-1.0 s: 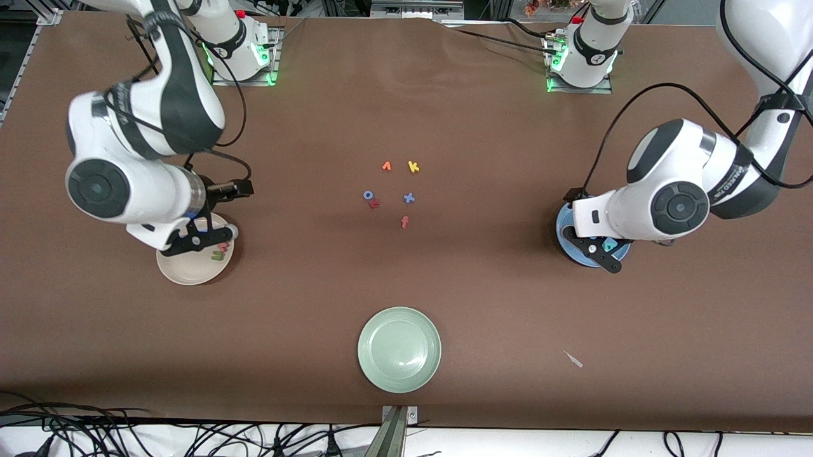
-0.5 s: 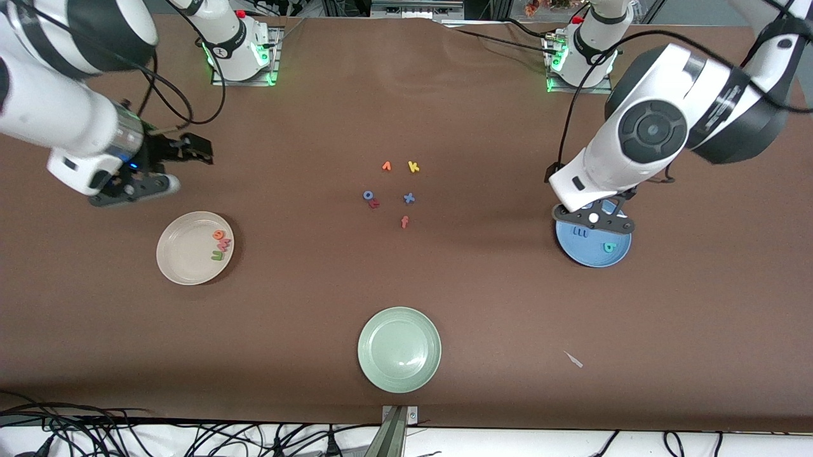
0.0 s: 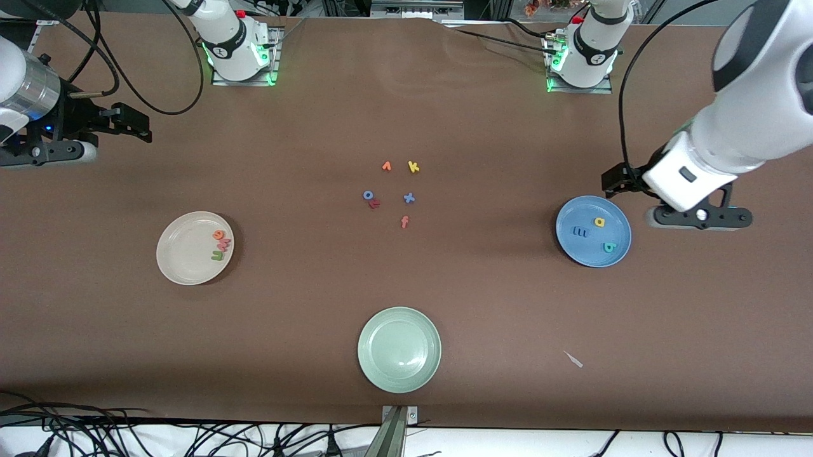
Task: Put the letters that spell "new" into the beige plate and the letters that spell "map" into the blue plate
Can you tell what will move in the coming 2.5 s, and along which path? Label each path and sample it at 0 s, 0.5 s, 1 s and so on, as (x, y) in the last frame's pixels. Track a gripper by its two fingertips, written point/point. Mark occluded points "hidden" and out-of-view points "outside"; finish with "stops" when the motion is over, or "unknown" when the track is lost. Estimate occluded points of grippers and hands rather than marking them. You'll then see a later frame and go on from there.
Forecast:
robot's left gripper: (608, 192)/(659, 194) (631, 180)/(680, 180) (649, 171)/(698, 175) (641, 175)/(688, 178) (643, 176)/(690, 179) (653, 179)/(702, 181)
robot's right gripper: (101, 143)/(149, 139) (93, 144)/(141, 140) (94, 146)/(141, 143) (90, 152)/(138, 149) stops

